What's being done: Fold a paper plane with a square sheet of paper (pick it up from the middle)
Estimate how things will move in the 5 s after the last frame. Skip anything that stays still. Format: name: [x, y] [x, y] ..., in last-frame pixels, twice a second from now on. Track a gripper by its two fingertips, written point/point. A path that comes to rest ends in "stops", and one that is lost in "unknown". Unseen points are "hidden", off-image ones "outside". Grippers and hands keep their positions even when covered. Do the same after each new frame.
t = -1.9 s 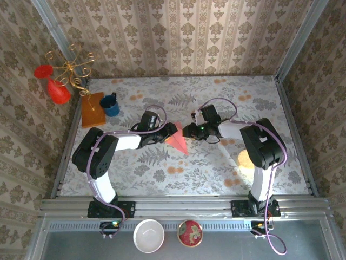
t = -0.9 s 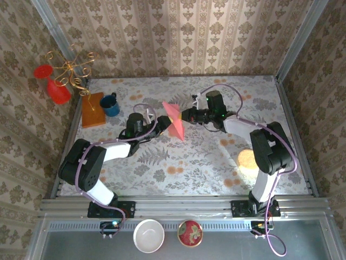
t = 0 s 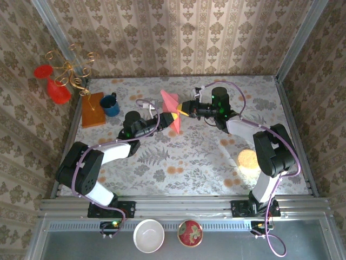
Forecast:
pink folded paper: [171, 110] [174, 110] [172, 112] [168, 116] [161, 121] [154, 127] [155, 130] [159, 130] [161, 128] [165, 129] [173, 133]
robot's left gripper: [175, 117]/[177, 115] [176, 115]/[177, 114] [176, 117]/[176, 117] [169, 115]/[170, 115] [149, 124]/[150, 125] [151, 132]/[152, 133] [158, 133]/[164, 135] [164, 140]/[176, 140] [150, 136]/[161, 132] [152, 134]/[162, 130] [165, 141]/[172, 137]
robot's right gripper: [178, 107]/[178, 107] [179, 107]/[179, 108] [182, 106]/[185, 109] [196, 109]/[202, 112] [204, 111]/[212, 114] [206, 111]/[214, 115] [206, 111]/[214, 116] [204, 113]/[212, 119] [198, 117]/[206, 122] [195, 118]/[203, 124] [184, 136]/[191, 142]

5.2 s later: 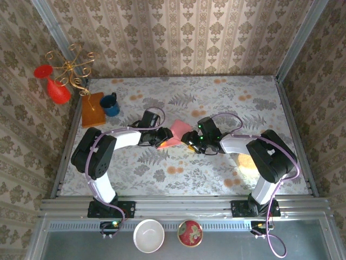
pink folded paper: [177, 135] [178, 135] [177, 135] [175, 135] [174, 134] [174, 133] [177, 132] [181, 131] [184, 131] stops
robot's left gripper: [166, 141]/[172, 137] [167, 138]/[173, 134] [167, 140]/[173, 136] [167, 139]/[172, 134] [167, 139]/[172, 134] [167, 139]/[172, 133] [166, 140]/[171, 134] [167, 134]/[180, 135] [177, 139]/[185, 147] [180, 138]/[185, 144] [180, 138]/[184, 143]
robot's right gripper: [183, 140]/[189, 146] [182, 140]/[187, 144] [182, 140]/[188, 145] [181, 139]/[186, 144] [178, 136]/[182, 140] [178, 134]/[180, 136] [181, 136]/[181, 136] [188, 132]/[189, 133] stops

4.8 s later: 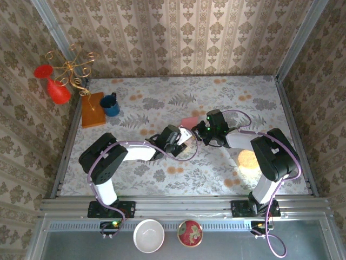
robot's right gripper: [191, 132]/[191, 132] [190, 129]/[194, 135] [200, 125]/[206, 132] [202, 128]/[208, 135] [197, 133]/[205, 139] [190, 133]/[199, 137] [188, 136]/[197, 139] stops

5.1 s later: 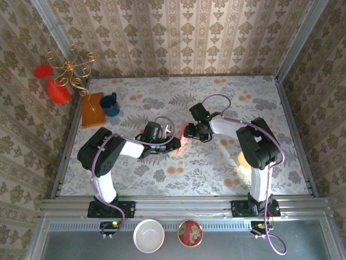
robot's right gripper: [188, 135]/[196, 137] [188, 135]/[196, 137] [186, 134]/[195, 136] [186, 133]/[195, 133] [183, 131]/[192, 131] stops

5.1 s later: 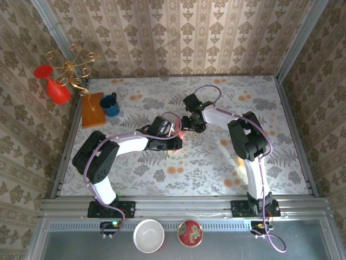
robot's right gripper: [184, 129]/[192, 130] [184, 129]/[192, 130] [184, 129]/[192, 130] [184, 129]/[193, 130] [185, 129]/[193, 130] [185, 129]/[193, 129] [186, 128]/[193, 129] [179, 132]/[181, 132] [180, 133]/[182, 133] stops

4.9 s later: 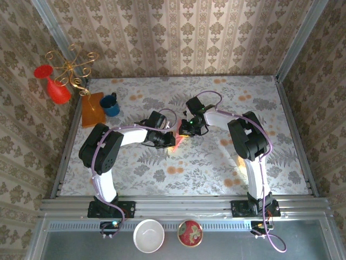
robot's left gripper: [174, 145]/[175, 145] [172, 144]/[173, 143] [180, 141]/[180, 141] [180, 143]/[180, 143] [178, 147]/[178, 147] [173, 152]/[173, 152] [176, 142]/[176, 142] [176, 146]/[176, 146] [176, 147]/[176, 147] [177, 147]/[177, 147] [180, 139]/[181, 139]
robot's right gripper: [181, 134]/[183, 135] [182, 135]/[184, 136] [182, 135]/[184, 136] [183, 135]/[184, 135] [183, 135]/[184, 135] [183, 136]/[184, 136] [183, 137]/[184, 137] [183, 137]/[184, 137] [182, 127]/[183, 127] [184, 130]/[185, 131] [184, 130]/[185, 130]

